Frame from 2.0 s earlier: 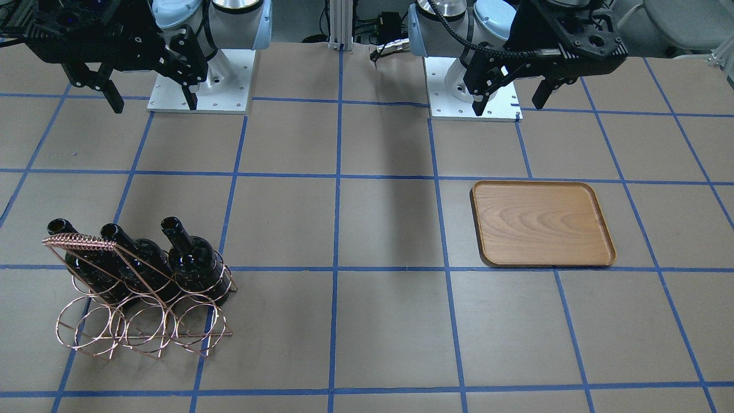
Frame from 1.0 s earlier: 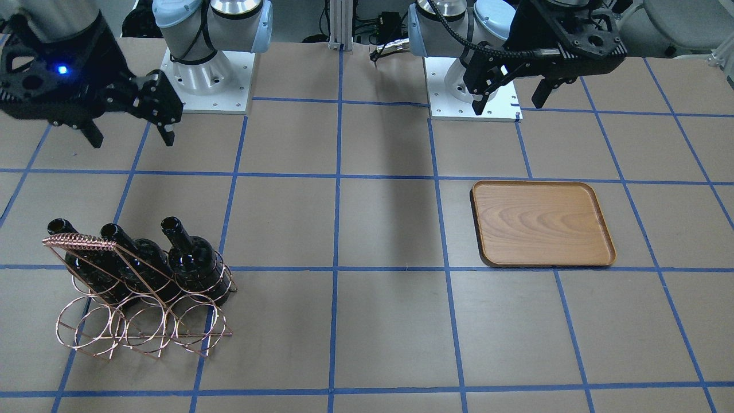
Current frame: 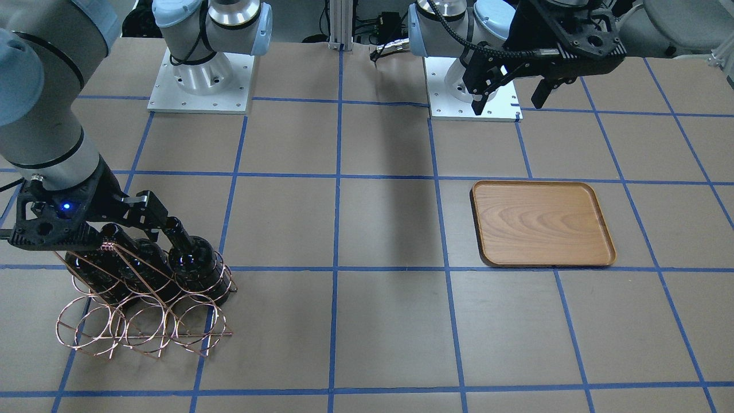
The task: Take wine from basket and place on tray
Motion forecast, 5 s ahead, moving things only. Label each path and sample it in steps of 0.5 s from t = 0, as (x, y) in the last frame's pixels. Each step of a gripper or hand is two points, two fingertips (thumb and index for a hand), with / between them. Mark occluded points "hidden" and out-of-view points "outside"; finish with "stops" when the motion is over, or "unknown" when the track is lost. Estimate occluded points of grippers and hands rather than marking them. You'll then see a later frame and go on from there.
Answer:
dark wine bottle: (142, 264) (142, 264) (142, 264) (142, 264) (142, 264) (142, 264) (123, 228) (139, 179) (198, 152) (261, 182) (323, 213)
robot's left gripper: (533, 105)/(478, 111) (533, 106)/(478, 111) (534, 105)/(479, 111) (534, 105)/(479, 111) (534, 104)/(479, 110) (534, 104)/(479, 110) (534, 104)/(479, 110) (535, 104)/(480, 110) (545, 101)/(488, 107) (584, 98)/(525, 99) (621, 96)/(563, 97)
robot's right gripper: (154, 238)/(94, 239) (155, 239)/(96, 241) (144, 241)/(92, 243) (138, 243)/(94, 243) (134, 244)/(104, 244) (131, 245)/(111, 246) (107, 221)/(85, 222) (92, 118)/(67, 118) (213, 92)/(191, 90) (306, 147)/(286, 145) (339, 181)/(321, 179)

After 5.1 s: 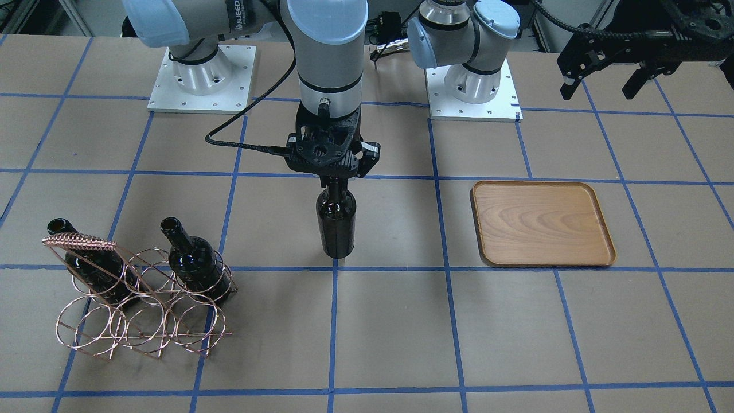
dark wine bottle: (336, 219) (343, 221) (350, 222) stops
human hand: outside outside outside outside outside outside outside outside (593, 48)/(601, 53) (586, 44)/(594, 49) (577, 39)/(585, 43)
robot's left gripper: (623, 96)/(566, 97) (626, 96)/(569, 97) (627, 95)/(569, 96) (628, 94)/(570, 95) (628, 94)/(570, 95) (626, 94)/(569, 96) (625, 93)/(568, 95) (615, 97)/(559, 99) (526, 120)/(476, 124) (438, 144)/(388, 152) (385, 175)/(336, 181)
robot's right gripper: (343, 184)/(325, 182) (359, 186)/(342, 184) (364, 189)/(340, 186) (360, 188)/(307, 183) (227, 166)/(162, 167) (186, 122)/(118, 124) (199, 114)/(135, 118) (198, 119)/(134, 122) stops

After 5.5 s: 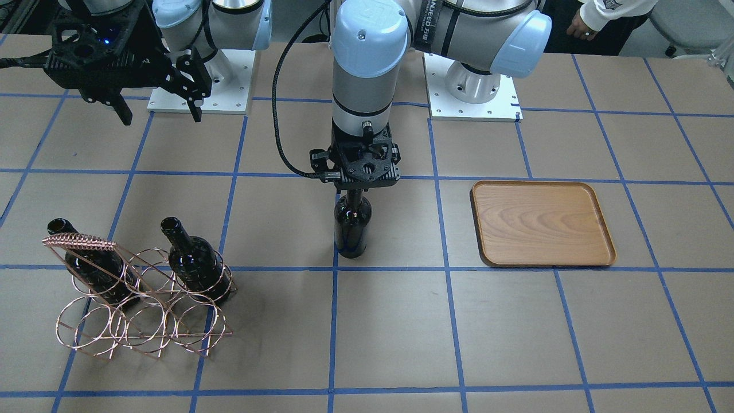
dark wine bottle: (352, 223) (365, 218) (432, 215) (507, 212) (546, 206) (563, 197) stops
robot's left gripper: (366, 185)/(335, 188) (371, 181)/(354, 182) (444, 183)/(425, 183) (541, 182)/(522, 180) (595, 161)/(579, 161) (600, 157)/(585, 156) (610, 163)/(595, 163) (603, 162)/(588, 162) (624, 151)/(584, 150) (619, 108)/(573, 111) (560, 128)/(510, 137)

